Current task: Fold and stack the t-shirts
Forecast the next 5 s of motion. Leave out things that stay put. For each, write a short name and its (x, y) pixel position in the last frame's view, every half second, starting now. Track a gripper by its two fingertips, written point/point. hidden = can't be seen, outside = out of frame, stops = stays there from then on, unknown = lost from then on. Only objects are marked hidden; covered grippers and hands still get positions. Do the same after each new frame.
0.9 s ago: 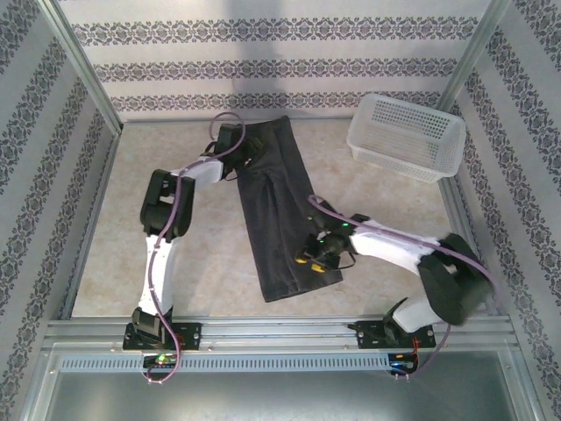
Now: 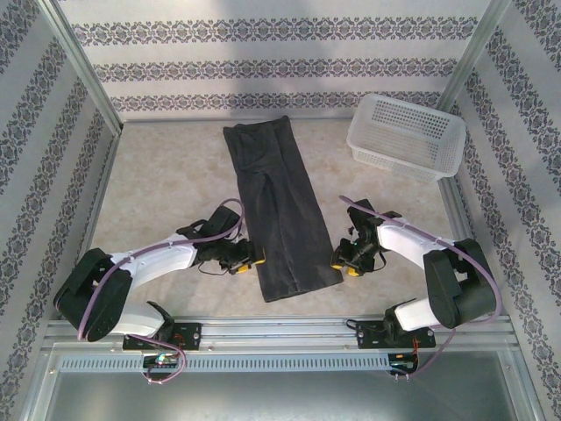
dark gray t-shirt: (282, 211) (276, 215) (275, 217) (275, 215) (275, 208) (273, 189) (273, 181) (272, 179) (270, 179) (269, 175) (271, 206)
robot's left gripper: (251, 266)/(263, 260) (254, 299)/(267, 294) (236, 301)/(251, 295) (247, 305)/(255, 302) (256, 276)/(256, 276) (245, 217)/(245, 217) (236, 188)/(246, 177) (233, 226)/(242, 214) (244, 235)/(248, 225) (244, 216)/(244, 216) (233, 249)/(233, 248)
robot's right gripper: (335, 268)/(345, 272) (318, 285)/(318, 285) (320, 288)/(320, 288) (319, 291)/(319, 291) (318, 282)/(318, 282) (305, 212)/(305, 212) (297, 171)/(310, 181) (310, 210)/(325, 220) (307, 218)/(312, 223) (309, 213)/(309, 213) (306, 256)/(307, 256)

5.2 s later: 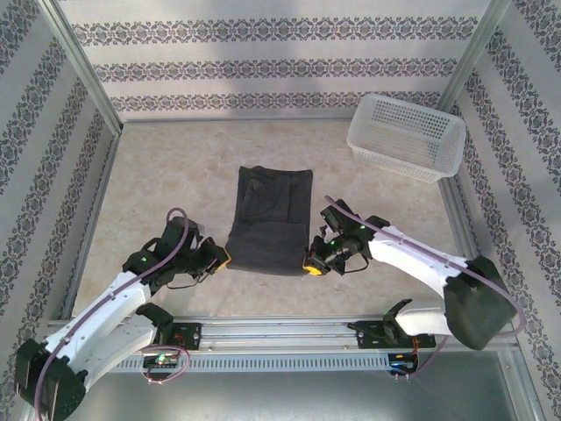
dark gray t-shirt: (272, 222) (273, 208) (274, 195) (274, 189) (274, 189) (260, 183) (191, 162) (160, 152) stops
robot's left gripper: (228, 259)/(228, 259) (233, 205)/(233, 205) (235, 165)/(245, 153) (245, 199)/(254, 186) (279, 225)/(285, 208) (283, 206)/(283, 205) (202, 183)/(202, 183) (168, 170)/(168, 169) (155, 170)/(172, 147) (137, 217)/(170, 206) (149, 211)/(179, 205)
robot's right gripper: (306, 269)/(307, 269) (306, 209)/(306, 209) (302, 154)/(310, 164) (316, 165)/(327, 178) (321, 201)/(330, 215) (330, 205)/(338, 219) (327, 198)/(334, 212) (316, 191)/(324, 204) (316, 162)/(328, 180) (372, 185)/(403, 197) (367, 198)/(397, 201)

